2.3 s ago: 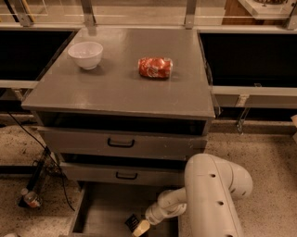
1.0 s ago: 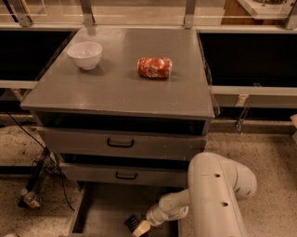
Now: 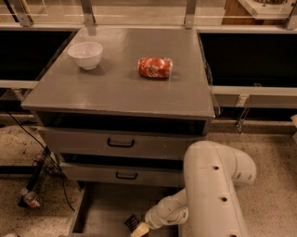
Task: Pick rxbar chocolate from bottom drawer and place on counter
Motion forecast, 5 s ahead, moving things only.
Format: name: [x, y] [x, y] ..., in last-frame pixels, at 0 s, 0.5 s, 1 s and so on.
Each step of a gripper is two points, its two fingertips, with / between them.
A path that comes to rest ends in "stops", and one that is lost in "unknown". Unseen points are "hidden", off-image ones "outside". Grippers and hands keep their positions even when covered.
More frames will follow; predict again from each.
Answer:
robot gripper: [131, 235]/[150, 215] [131, 235]/[150, 215] [130, 234]/[149, 214] [130, 231]/[147, 214] [133, 229]/[145, 216] [134, 228]/[145, 217] [134, 228]/[144, 217] [133, 229]/[145, 217] [129, 233]/[148, 213] stops

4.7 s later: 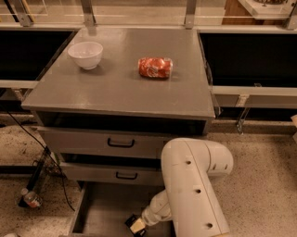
robot gripper: [131, 231]/[147, 215] [129, 232]/[147, 214] [128, 233]/[147, 213] [129, 232]/[146, 215] [133, 229]/[143, 218] [132, 229]/[143, 218] [129, 232]/[145, 216] [126, 235]/[146, 215] [127, 235]/[146, 215] [127, 235]/[146, 215] [126, 231]/[145, 212]

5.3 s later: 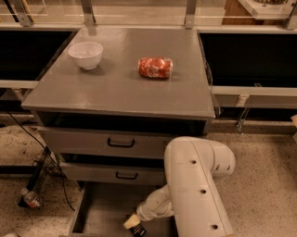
robot gripper: [125, 227]/[144, 210] [124, 228]/[145, 209] [123, 228]/[145, 209] [124, 228]/[144, 210] [125, 228]/[143, 211] [124, 229]/[144, 210] [123, 230]/[144, 210] [123, 230]/[143, 211] [124, 231]/[143, 212] [126, 229]/[141, 214] [128, 227]/[140, 216]

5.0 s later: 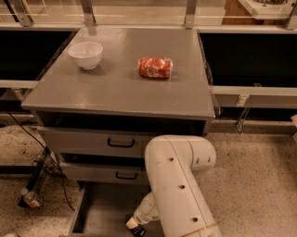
robot gripper: [128, 227]/[140, 216] [129, 227]/[139, 218] [130, 226]/[138, 219] [125, 230]/[141, 214] stops

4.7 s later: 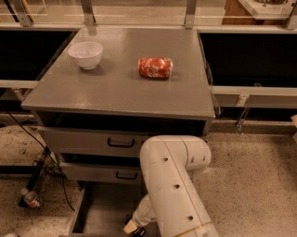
robot gripper: [125, 232]/[143, 213] [125, 232]/[143, 214] [125, 232]/[143, 214] [126, 231]/[142, 215] [125, 232]/[142, 215] [126, 231]/[141, 216] [129, 230]/[139, 219] [131, 229]/[138, 222] [132, 228]/[137, 222] [132, 227]/[138, 221] [132, 226]/[137, 220]

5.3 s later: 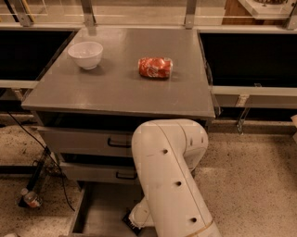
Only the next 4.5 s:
robot gripper: [131, 225]/[136, 220] [131, 225]/[137, 220] [130, 225]/[137, 219] [126, 228]/[138, 216] [123, 231]/[139, 213] [121, 232]/[140, 212] [121, 229]/[139, 213] [121, 228]/[139, 213] [119, 232]/[140, 210] [119, 232]/[140, 210]

